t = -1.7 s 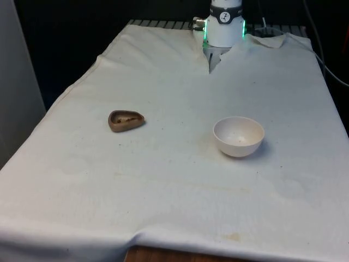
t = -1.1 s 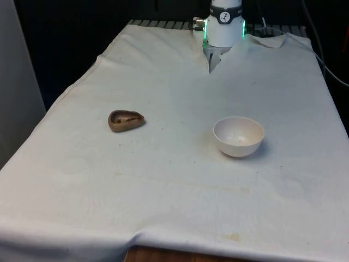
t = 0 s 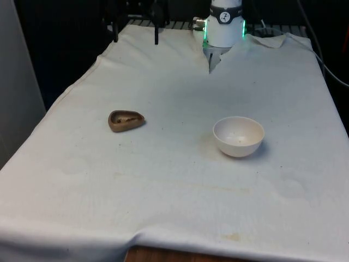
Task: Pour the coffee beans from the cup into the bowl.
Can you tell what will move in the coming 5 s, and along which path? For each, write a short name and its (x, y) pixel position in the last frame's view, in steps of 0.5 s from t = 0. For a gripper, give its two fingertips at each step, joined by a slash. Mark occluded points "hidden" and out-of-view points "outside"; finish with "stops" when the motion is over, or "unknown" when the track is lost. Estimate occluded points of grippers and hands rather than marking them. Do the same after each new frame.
black robot gripper: (116, 41)/(156, 44) (100, 55)/(137, 58) (85, 67)/(121, 70) (77, 81)/(113, 82) (80, 91)/(115, 90) (80, 103)/(115, 102) (80, 110)/(116, 109) (82, 115)/(117, 113) (83, 120)/(118, 117) (86, 122)/(117, 120) (95, 125)/(110, 122)

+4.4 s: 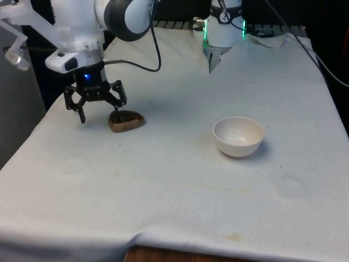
brown wooden cup: (125, 121) (123, 121) (118, 120) (117, 120) (118, 116) (120, 106) (124, 96) (127, 86) (139, 85) (155, 89) (170, 92)
black robot gripper: (83, 122)/(118, 119) (94, 126)/(111, 122) (97, 125)/(106, 123) (99, 124)/(104, 123) (99, 120)/(104, 118) (101, 111)/(106, 109) (103, 101)/(109, 99) (106, 91)/(112, 89) (116, 90)/(123, 87) (132, 93)/(139, 91) (147, 96)/(155, 94)

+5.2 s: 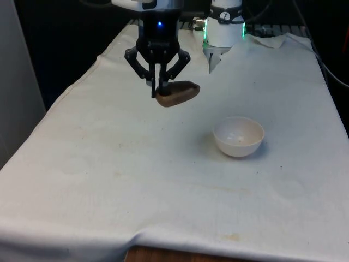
brown wooden cup: (177, 93) (181, 87) (185, 80) (194, 78) (209, 80) (214, 80) (217, 78) (221, 80) (225, 83) (227, 91) (221, 95)
black robot gripper: (153, 97)/(161, 95) (158, 89)/(166, 88) (161, 81)/(169, 80) (170, 78)/(178, 78) (184, 79)/(191, 79) (190, 77)/(197, 78) (194, 74)/(201, 75) (200, 74)/(206, 76) (205, 74)/(210, 76) (209, 80)/(214, 83) (204, 82)/(208, 86)

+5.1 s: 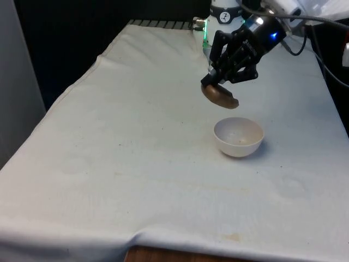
brown wooden cup: (219, 96) (214, 88) (217, 80) (220, 72) (223, 66) (227, 61) (231, 54) (236, 48) (237, 50) (238, 49) (240, 41)
dark coffee beans: hidden hidden hidden (232, 143) (234, 136) (237, 129) (234, 143) (235, 140) (239, 130) (236, 140) (236, 137)
black robot gripper: (202, 82)/(207, 86) (198, 73)/(202, 77) (203, 62)/(206, 67) (207, 52)/(211, 57) (212, 45)/(215, 50) (217, 38)/(219, 44) (224, 29)/(226, 35) (231, 23)/(232, 29) (234, 24)/(235, 31) (236, 24)/(237, 31) (240, 14)/(240, 22)

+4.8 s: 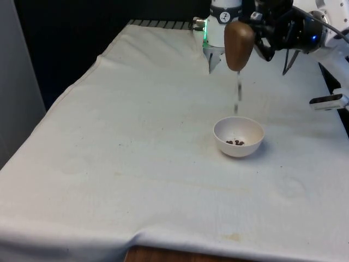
brown wooden cup: (239, 45) (242, 36) (243, 35) (241, 32) (231, 26) (213, 21) (193, 19) (176, 17) (166, 22) (157, 29) (154, 36)
dark coffee beans: (237, 131) (236, 142) stops
black robot gripper: (239, 19)/(239, 26) (242, 10)/(242, 17) (244, 9)/(244, 16) (242, 5)/(242, 12) (233, 2)/(233, 6) (215, 0)/(215, 2) (194, 0)/(194, 1) (177, 0)/(177, 0) (165, 1)/(165, 4) (155, 4)/(155, 10) (150, 11)/(151, 18)

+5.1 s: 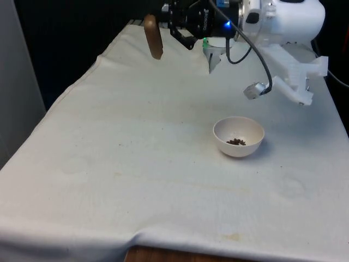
brown wooden cup: (153, 37) (152, 43) (151, 50) (149, 59) (147, 67) (146, 74) (145, 82) (145, 88) (143, 93) (143, 96) (142, 100)
black robot gripper: (149, 13)/(150, 19) (146, 20)/(147, 26) (145, 27)/(146, 33) (141, 37)/(143, 43) (137, 47)/(140, 52) (135, 56)/(138, 61) (133, 65)/(136, 69) (131, 73)/(135, 76) (129, 78)/(133, 82) (128, 83)/(132, 87) (127, 87)/(131, 91)

